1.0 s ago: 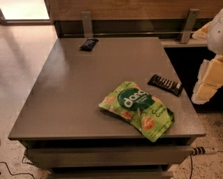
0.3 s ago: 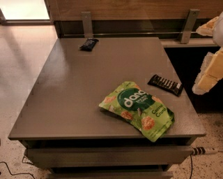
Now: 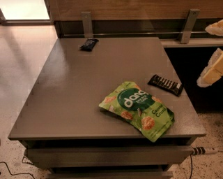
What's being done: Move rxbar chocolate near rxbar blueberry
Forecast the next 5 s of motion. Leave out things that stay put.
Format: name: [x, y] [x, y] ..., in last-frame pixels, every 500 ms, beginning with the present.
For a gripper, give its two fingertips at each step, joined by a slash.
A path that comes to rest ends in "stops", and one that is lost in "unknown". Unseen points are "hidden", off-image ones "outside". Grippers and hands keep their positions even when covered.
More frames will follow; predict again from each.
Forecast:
robot gripper: [200, 84]/[206, 29] [197, 84]/[208, 38] [192, 93]/[204, 56] [185, 97]/[197, 62] [181, 97]/[193, 64] [174, 97]/[186, 66] [167, 98]/[179, 68] [161, 97]/[173, 70] [156, 95]/[169, 71] [156, 91]/[166, 72] [157, 86]/[164, 73]

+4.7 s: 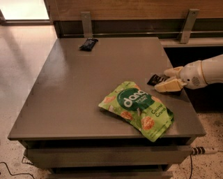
black rxbar chocolate bar: [165, 85] [168, 84] [167, 80] [164, 67] [158, 40] [148, 32] [136, 29] [127, 30] [122, 30] [114, 30] [111, 30]
robot gripper: [156, 88]/[164, 72] [158, 84]/[163, 73] [158, 79]/[161, 70] [155, 67]/[158, 58] [148, 41]/[151, 32] [137, 33]/[140, 23] [125, 29]/[130, 20] [116, 28]/[121, 20] [111, 29]/[116, 21] [104, 28]/[110, 21] [101, 28]/[107, 21]

